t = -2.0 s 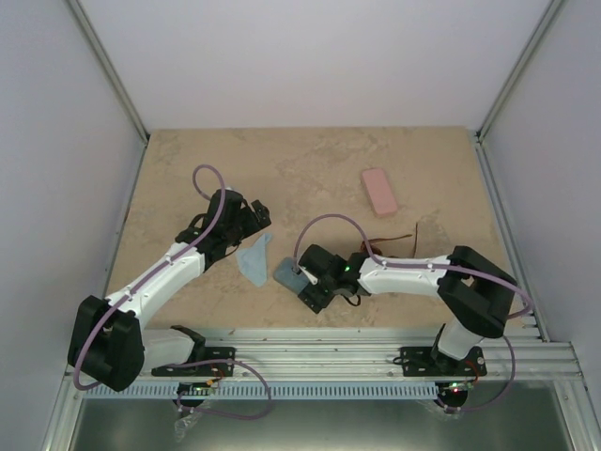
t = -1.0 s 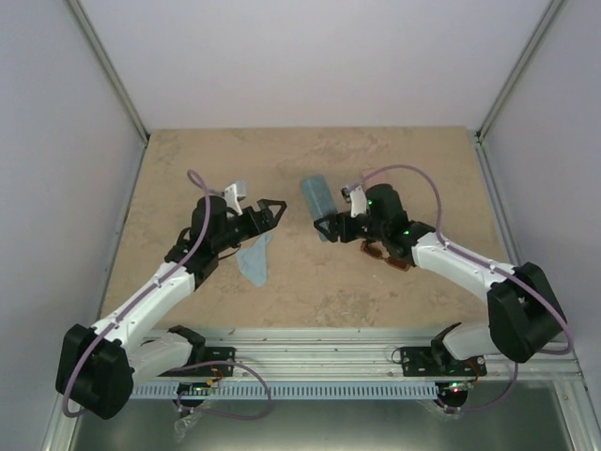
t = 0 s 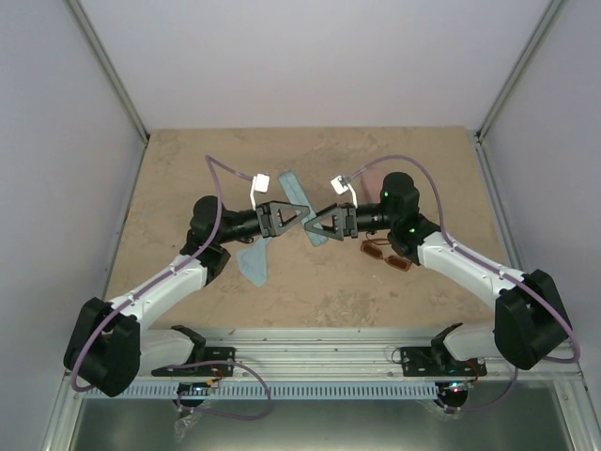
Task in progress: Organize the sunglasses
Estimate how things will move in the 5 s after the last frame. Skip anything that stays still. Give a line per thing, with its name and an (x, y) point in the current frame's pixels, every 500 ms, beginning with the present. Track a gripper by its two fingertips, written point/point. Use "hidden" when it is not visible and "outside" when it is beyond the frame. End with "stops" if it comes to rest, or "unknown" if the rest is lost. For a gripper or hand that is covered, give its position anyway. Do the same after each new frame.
grey-blue glasses case with green lining: (303, 208) (303, 208) (303, 209) (303, 212) (302, 214) (303, 214) (303, 213) (303, 216) (303, 219) (305, 220) (310, 208)
robot's left gripper: (307, 208)/(309, 210) (305, 206)/(307, 209) (305, 208)/(306, 210) (304, 212)/(306, 214) (304, 214)/(306, 217) (306, 215)/(308, 218) (306, 215)/(308, 219) (300, 211)/(305, 211) (306, 217)/(307, 223) (306, 218)/(309, 224) (301, 213)/(305, 216)
robot's right gripper: (307, 226)/(307, 222) (307, 225)/(307, 221) (307, 222)/(309, 216) (309, 218)/(311, 214) (332, 198)/(336, 201) (323, 212)/(326, 200) (312, 227)/(314, 217) (320, 210)/(329, 205) (324, 206)/(337, 195) (307, 234)/(311, 215) (325, 210)/(331, 203)

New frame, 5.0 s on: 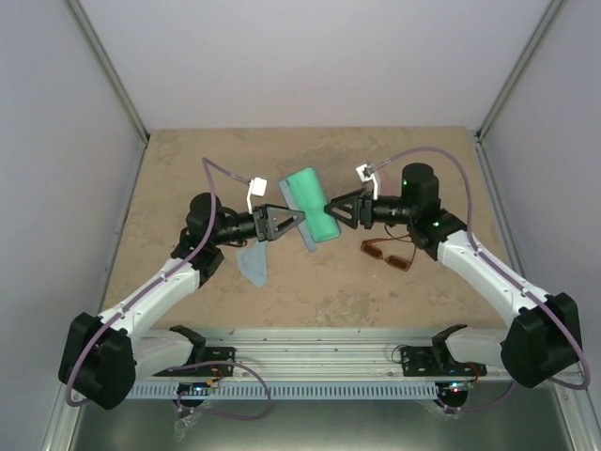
grey-blue glasses case with green lining: (310, 208) (314, 212) (314, 211) (315, 210) (319, 222) (322, 229) (321, 229) (319, 221) (321, 218) (324, 217) (327, 216)
robot's left gripper: (301, 213)/(305, 217) (305, 217)/(306, 223) (305, 214)/(308, 220) (288, 207)/(304, 208) (232, 203)/(262, 192) (233, 211)/(263, 200) (229, 212)/(259, 199) (233, 214)/(261, 201) (237, 216)/(264, 203) (234, 218)/(257, 204) (222, 242)/(233, 230)
robot's right gripper: (325, 209)/(332, 203) (330, 210)/(339, 201) (327, 219)/(328, 213) (327, 213)/(330, 211) (324, 220)/(329, 217) (326, 225)/(338, 215) (303, 225)/(323, 211) (294, 267)/(310, 259) (320, 249)/(336, 244) (319, 246)/(333, 242) (263, 265)/(277, 254)

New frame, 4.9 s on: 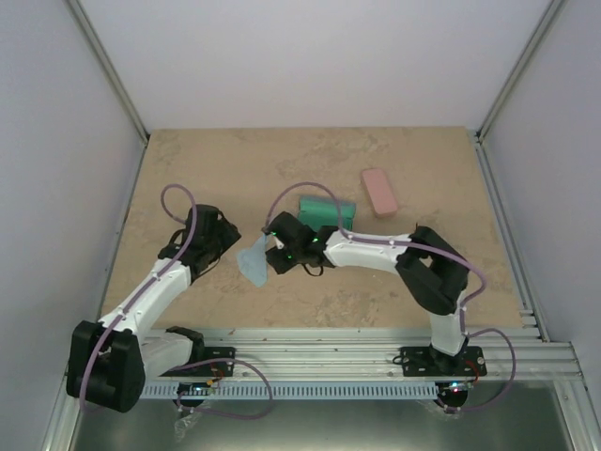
light blue cleaning cloth: (254, 261) (254, 262) (259, 263) (272, 266) (280, 269) stops
robot's left gripper: (221, 240)/(235, 227) (227, 248)/(234, 241) (227, 248)/(234, 240) (229, 256)/(234, 249) (255, 257)/(259, 252) (263, 265)/(265, 261) (262, 267)/(262, 267) stops
robot's right gripper: (268, 262)/(283, 251) (260, 275)/(272, 262) (269, 267)/(275, 261) (282, 268)/(282, 267) (298, 287)/(303, 283) (284, 271)/(295, 263) (275, 279)/(285, 270) (280, 273)/(287, 267) (286, 273)/(293, 267) stops

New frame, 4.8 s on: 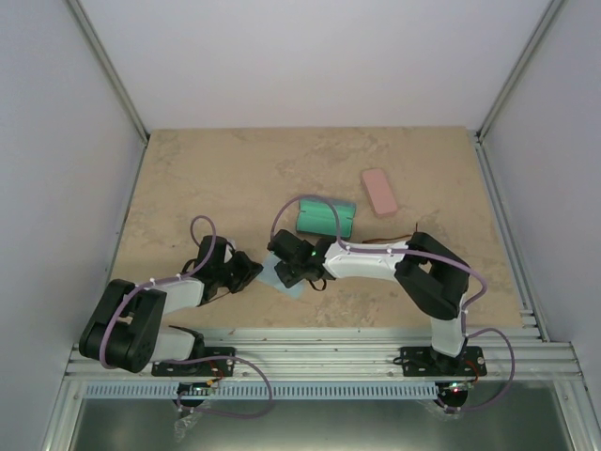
light blue cleaning cloth: (284, 272) (284, 271) (284, 271) (284, 270) (284, 270) (284, 270) (284, 271) (284, 269) (283, 269) (282, 270) (294, 280)
robot's left gripper: (261, 268)/(261, 267) (260, 268)/(261, 267) (260, 268)/(261, 267) (260, 268)/(261, 267) (260, 268)/(261, 267) (260, 268)/(261, 267) (260, 268)/(261, 267) (260, 268)/(262, 267) (255, 268)/(260, 262) (249, 263)/(256, 255) (251, 260)/(262, 249)
robot's right gripper: (283, 271)/(290, 267) (284, 270)/(294, 264) (287, 265)/(288, 265) (312, 256)/(313, 256) (281, 268)/(295, 257) (275, 275)/(284, 267) (289, 267)/(290, 266) (308, 253)/(310, 251) (294, 258)/(303, 253) (288, 296)/(293, 291) (313, 310)/(322, 303)

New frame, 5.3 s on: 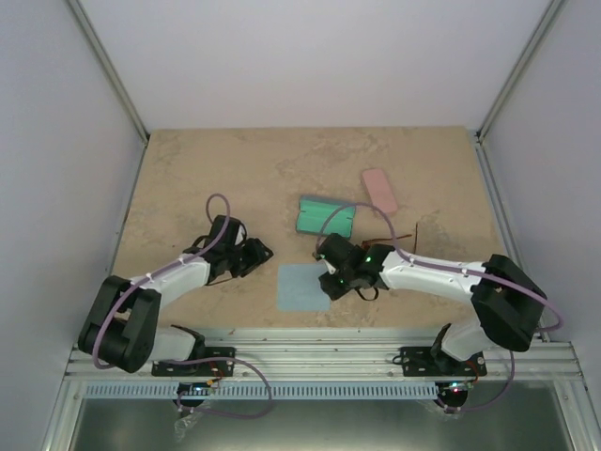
robot's left gripper: (260, 262)/(272, 253) (270, 265)/(282, 260) (281, 265)/(288, 263) (283, 265)/(285, 265) (283, 264)/(283, 264) (283, 263)/(283, 263) (284, 273)/(284, 273) (282, 280)/(282, 280) (283, 287)/(283, 287) (282, 289)/(283, 288) (279, 286)/(289, 283)
robot's right gripper: (323, 288)/(335, 279) (320, 264)/(332, 259) (321, 268)/(332, 264) (324, 267)/(326, 266) (325, 262)/(325, 262) (322, 259)/(323, 259) (326, 269)/(326, 268) (328, 272)/(328, 271) (328, 277)/(329, 277) (328, 282)/(329, 282) (324, 291)/(334, 285)

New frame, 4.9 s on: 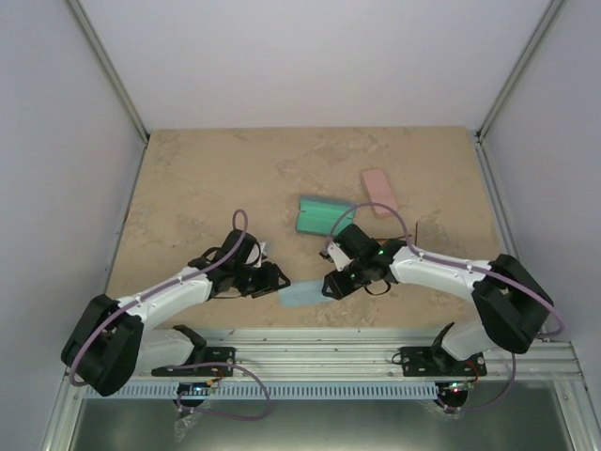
light blue cleaning cloth: (306, 292) (306, 292) (306, 291) (304, 289) (303, 289) (303, 289) (304, 288) (309, 278) (314, 268) (318, 253) (321, 237)
robot's left gripper: (278, 287)/(290, 283) (289, 284)/(291, 283) (286, 286)/(291, 284) (275, 285)/(287, 280) (268, 292)/(280, 286) (276, 294)/(283, 290) (279, 294)/(284, 292) (283, 292)/(283, 292) (293, 264)/(293, 264) (308, 225)/(308, 225) (308, 222)/(308, 222)
robot's right gripper: (323, 293)/(333, 287) (310, 287)/(314, 285) (302, 286)/(310, 282) (320, 281)/(337, 274) (325, 287)/(340, 279) (321, 287)/(334, 281) (321, 287)/(327, 284) (321, 286)/(322, 285) (330, 267)/(331, 267) (340, 234)/(341, 234) (343, 227)/(344, 227)

